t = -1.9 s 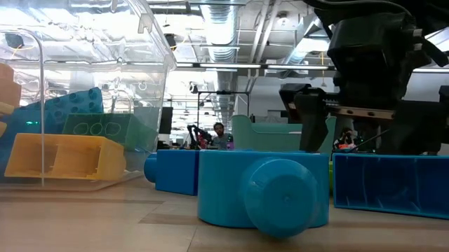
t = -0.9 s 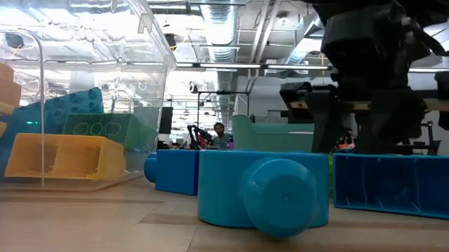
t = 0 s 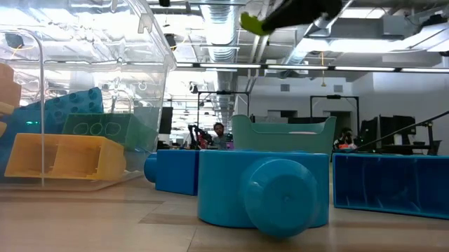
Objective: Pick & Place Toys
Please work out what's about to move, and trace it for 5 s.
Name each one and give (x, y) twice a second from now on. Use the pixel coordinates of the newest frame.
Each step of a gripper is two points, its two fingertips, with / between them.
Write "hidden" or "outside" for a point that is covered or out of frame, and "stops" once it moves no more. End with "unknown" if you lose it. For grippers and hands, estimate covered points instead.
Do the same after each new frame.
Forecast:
lime green block: (255, 23) (255, 0) (256, 0) (257, 0) (254, 0) hidden (111, 0) (89, 16) (89, 50) (91, 112) (91, 125)
robot's left gripper: outside outside outside (254, 2)/outside outside (249, 9)/outside outside (94, 16)/outside (92, 71)/(86, 57) (95, 70)/(83, 41) outside
robot's right gripper: (262, 30)/(260, 29) outside outside (256, 0)/outside outside outside outside outside outside outside outside/(309, 3)

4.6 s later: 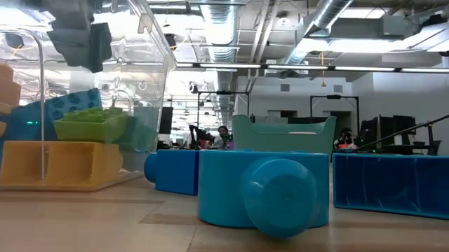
long blue block: (394, 184) (394, 184) (394, 184) (394, 184) (394, 184) (395, 184) (395, 183) (391, 182) (378, 180) (366, 178) (363, 178)
robot's left gripper: (96, 69)/(82, 36) outside outside outside outside outside outside outside outside stops
robot's right gripper: outside outside/(314, 1) outside/(395, 24) outside/(377, 110) (376, 103)/(331, 127) (437, 213)/(356, 189) (446, 217)/(363, 188) (436, 210)/(371, 188) (387, 106)/(351, 112) (355, 74)/(319, 90) (355, 105)/(299, 117)

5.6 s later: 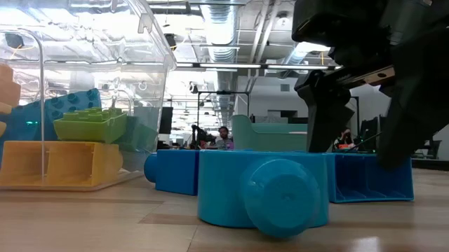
long blue block: (363, 178) (372, 174) (380, 171) (356, 81) (310, 33) (279, 10) (261, 3) (245, 0) (239, 0) (237, 6) (225, 12)
robot's left gripper: outside outside outside outside outside outside (241, 12)/outside (239, 18)/outside (240, 15)/outside (240, 14)/outside (235, 27)/(240, 13)
robot's right gripper: (380, 166)/(312, 160) (377, 205)/(309, 188) (372, 204)/(322, 191) (358, 104)/(323, 110) (293, 30)/(288, 42) (264, 14)/(265, 24) (249, 11)/(250, 19) (230, 11)/(230, 16) (231, 11)/(231, 17) (231, 10)/(231, 16) outside

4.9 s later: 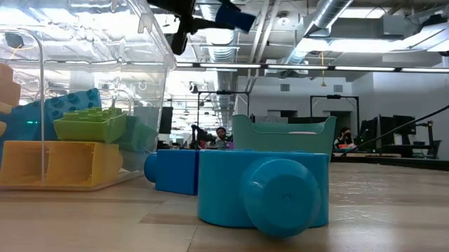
long blue block: (234, 13) (188, 7) (142, 1) (116, 7) (112, 24) (118, 57) (122, 85) (122, 93) stops
robot's left gripper: (237, 24)/(241, 10) (229, 23)/(234, 6) outside (98, 4)/outside (104, 36)/(103, 17) (108, 67)/(108, 57) (107, 76)/(109, 67) (114, 57)/(115, 21) outside outside outside
robot's right gripper: outside/(239, 1) outside outside outside outside outside outside outside/(276, 0) outside/(267, 27) (259, 65)/(259, 88) (224, 41)/(226, 82)

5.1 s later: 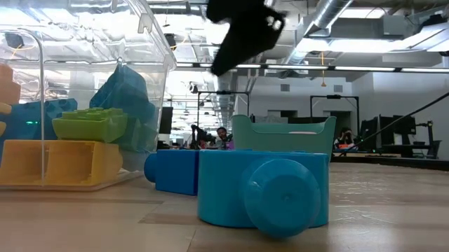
rounded turquoise block with blue base: (264, 190) (264, 190) (294, 184) (325, 177) (327, 174) stops
robot's right gripper: (216, 26)/(218, 76) (230, 37)/(223, 85) (241, 144)/(228, 134) (331, 183)/(294, 143) (331, 70)/(337, 74) (286, 89)/(321, 99) (297, 93)/(333, 109) (323, 44)/(351, 77) (308, 41)/(337, 75) (313, 42)/(354, 81) (306, 95)/(359, 126)

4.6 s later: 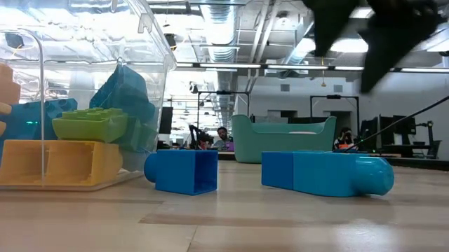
rounded turquoise block with blue base: (327, 174) (327, 174) (328, 174) (331, 175) (332, 175) (330, 165) (316, 127) hidden hidden hidden hidden
robot's right gripper: (322, 54)/(363, 90) (293, 99)/(346, 127) (284, 154)/(339, 165) (292, 189)/(344, 189) (284, 187)/(338, 188) (284, 185)/(328, 187) (265, 106)/(305, 125) outside outside outside outside

